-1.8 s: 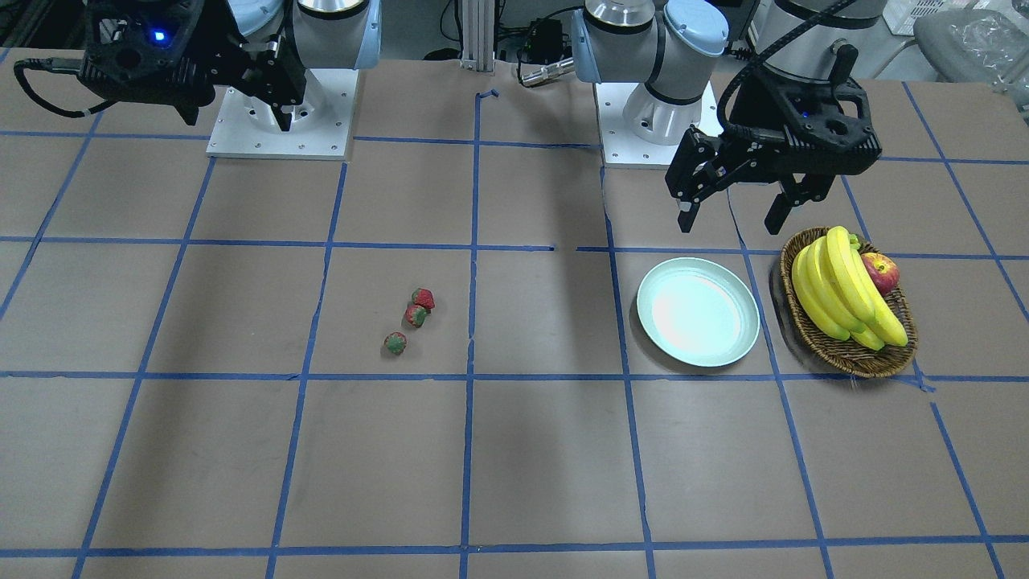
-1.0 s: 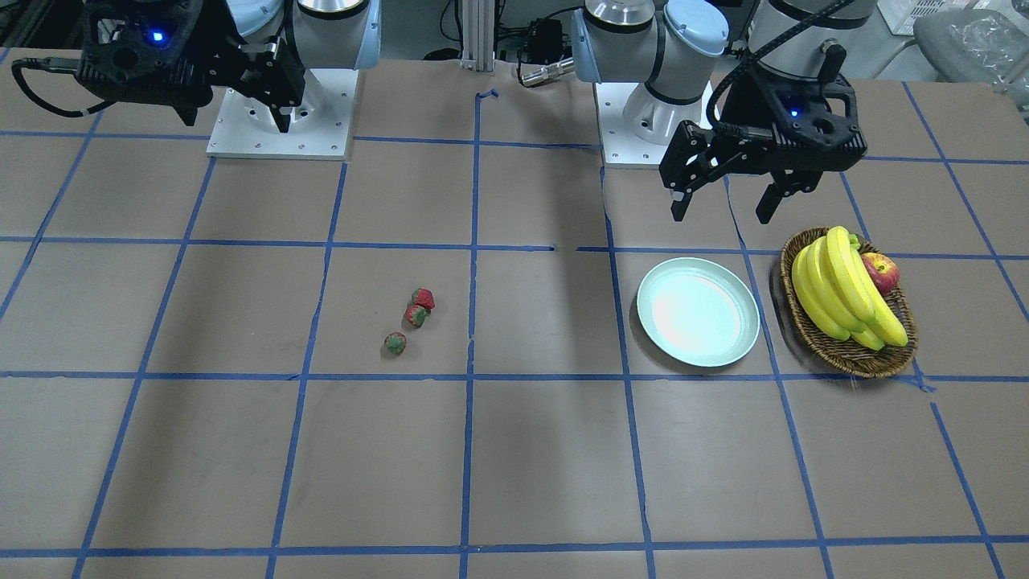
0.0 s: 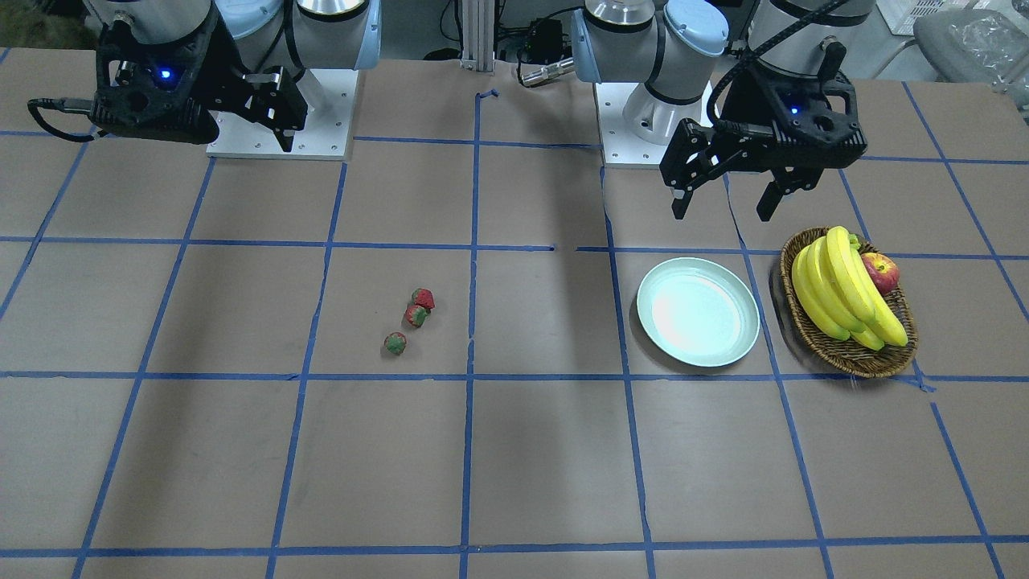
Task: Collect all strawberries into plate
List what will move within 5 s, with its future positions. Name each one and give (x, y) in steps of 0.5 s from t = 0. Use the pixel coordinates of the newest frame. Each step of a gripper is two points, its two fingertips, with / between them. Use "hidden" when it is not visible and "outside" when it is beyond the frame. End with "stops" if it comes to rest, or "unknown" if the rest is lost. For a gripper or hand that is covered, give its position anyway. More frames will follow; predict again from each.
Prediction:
strawberry: (396, 343) (396, 343) (396, 343) (396, 343) (396, 343) (396, 343) (396, 343) (394, 346) (393, 350) (399, 349) (421, 339)
robot's right gripper: (287, 147)/(203, 139) (312, 181)/(236, 169) (360, 235)/(293, 217) (400, 295)/(342, 272) (406, 324)/(354, 299) (409, 340)/(360, 315) (412, 346)/(365, 323) (411, 348)/(374, 330) (408, 347)/(392, 340) stops

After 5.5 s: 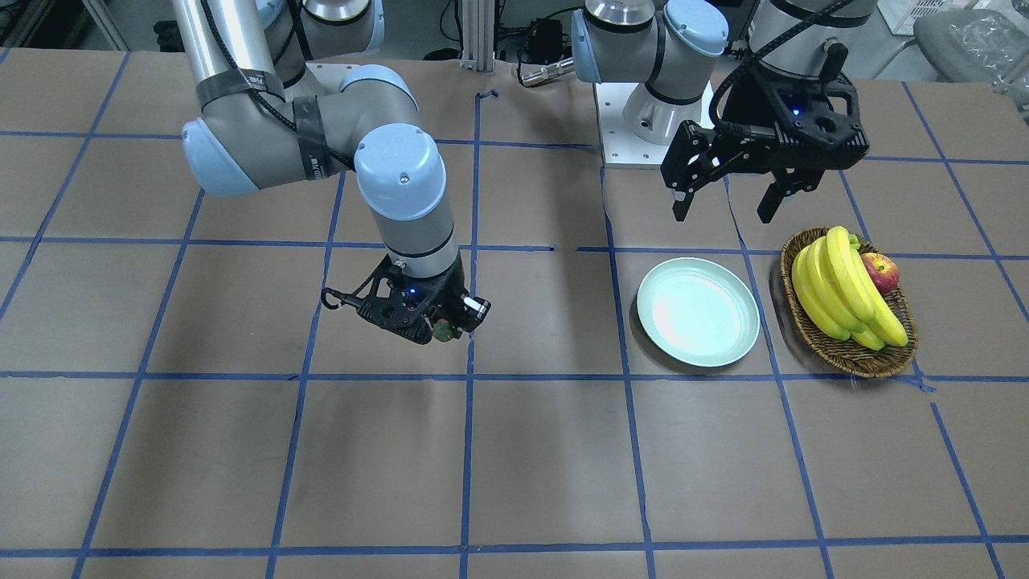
strawberry: (442, 330) (465, 330) (488, 330) (511, 330) stops
strawberry: hidden hidden hidden (415, 315) (415, 315) (415, 315) hidden hidden hidden hidden (500, 324)
robot's left gripper: (761, 222)/(684, 220) (761, 222)/(684, 220) (761, 222)/(684, 220) (761, 222)/(684, 221) (761, 222)/(684, 221) (762, 222)/(685, 220) (776, 219)/(697, 217) stops
robot's right gripper: (462, 334)/(443, 326) (510, 325)/(492, 319) (526, 325)/(509, 320) (533, 325)/(511, 317) (523, 333)/(472, 312) (458, 332)/(410, 303) (432, 321)/(392, 291) (433, 332)/(395, 303) (425, 328)/(408, 316) (447, 339)/(430, 327) (518, 327)/(499, 318)

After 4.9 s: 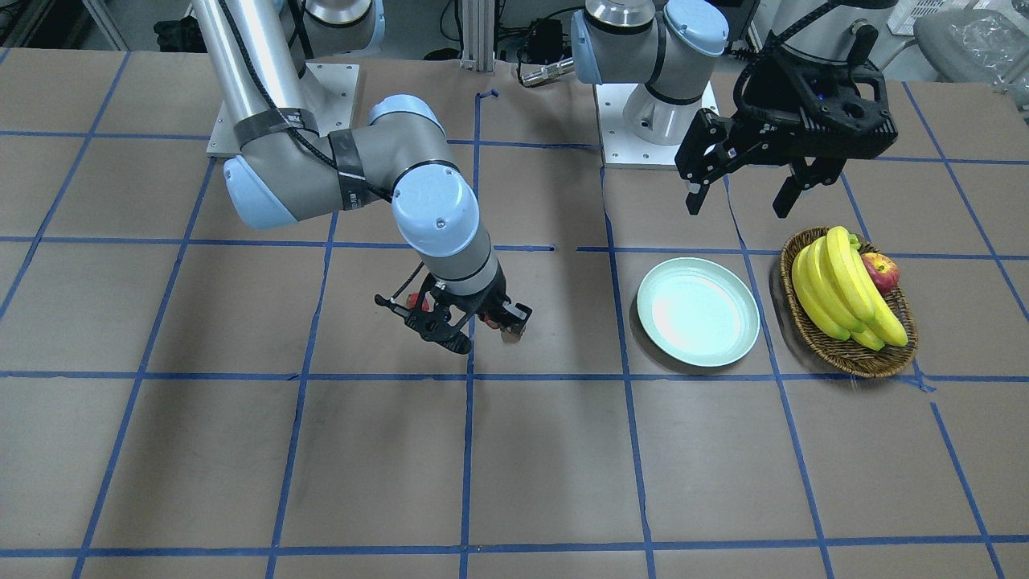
strawberry: (494, 323) (528, 326) (559, 328) (588, 330) stops
robot's right gripper: (505, 330)/(487, 320) (549, 330)/(530, 322) (556, 328)/(537, 321) (569, 332)/(525, 314) (531, 335)/(478, 312) (459, 318)/(409, 290) (437, 303)/(388, 278) (444, 299)/(391, 287) (439, 300)/(390, 298) (433, 303)/(389, 303) (432, 306)/(398, 305)

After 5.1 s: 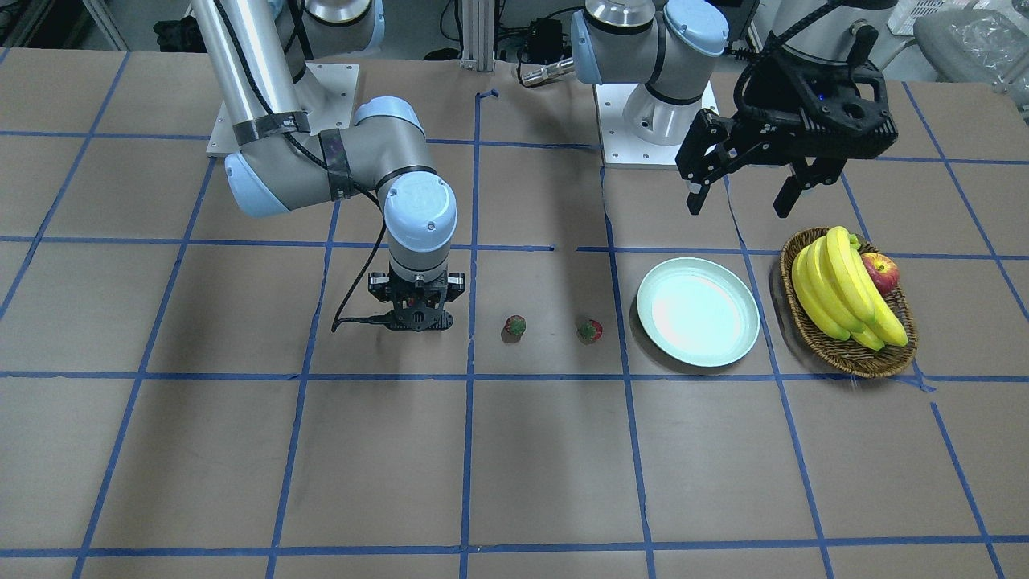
strawberry: hidden hidden hidden (527, 331) (553, 338) (572, 343) stops
robot's left gripper: (778, 217)/(698, 214) (780, 216)/(700, 214) (781, 216)/(701, 213) (780, 216)/(700, 213) (780, 215)/(700, 213) (772, 223)/(694, 220) (716, 264)/(649, 257) (657, 302)/(603, 279) (631, 342)/(587, 308) (610, 341)/(574, 310) (602, 343)/(577, 320)
robot's right gripper: (432, 306)/(401, 306) (437, 311)/(416, 311) (484, 323)/(462, 323) (541, 332)/(520, 330) (564, 328)/(542, 327) (572, 324)/(518, 319) (463, 322)/(401, 309) (330, 280)/(259, 271) (301, 236)/(225, 229) (300, 234)/(223, 226) (294, 234)/(216, 226)

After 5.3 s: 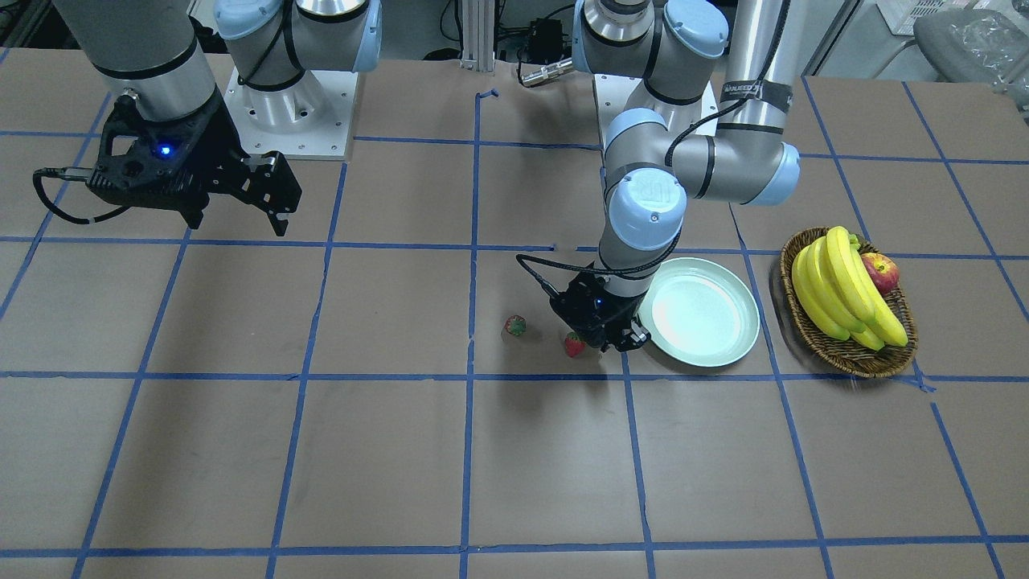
robot's left gripper: (605, 347)/(590, 334) (687, 334)/(669, 321) (698, 321)/(667, 300) (663, 342)/(616, 309) (606, 368)/(564, 331) (589, 368)/(552, 333) (580, 359)/(563, 342) (618, 361)/(602, 347) (689, 334)/(671, 323) (678, 330)/(643, 310) (623, 338)/(572, 321)
robot's right gripper: (282, 231)/(202, 224) (282, 202)/(202, 196) stops

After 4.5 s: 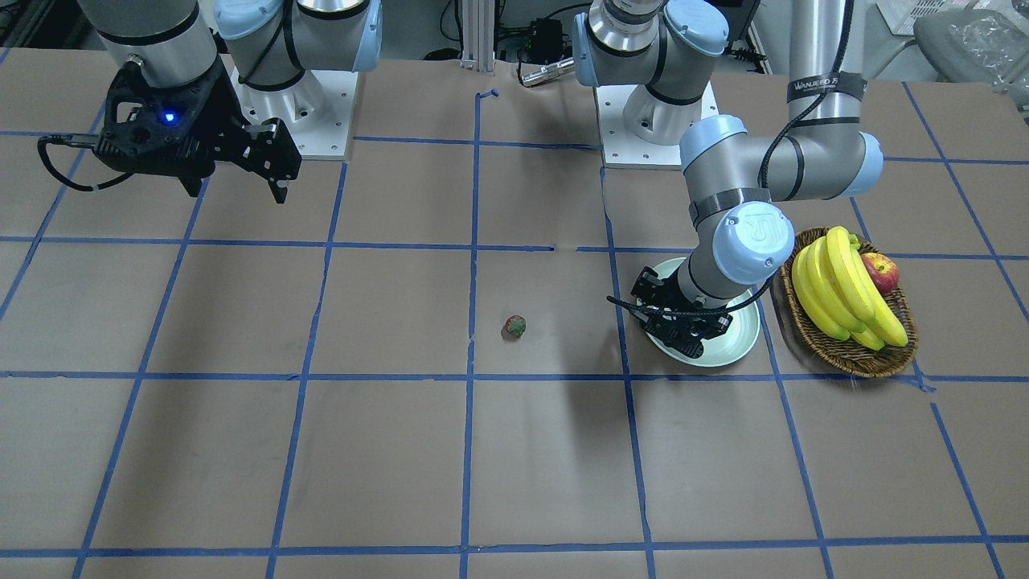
strawberry: (514, 326) (514, 326) (514, 326) (514, 326) hidden hidden hidden hidden hidden (725, 327) (719, 323)
robot's left gripper: (678, 330)/(644, 310) (624, 338)/(573, 320) (563, 331)/(510, 330) (541, 325)/(492, 328) (526, 327)/(502, 328) (553, 339)/(533, 338) (664, 341)/(643, 336) (711, 323)/(691, 317) (737, 326)/(683, 309) (737, 299)/(670, 283) (724, 225)/(643, 210)

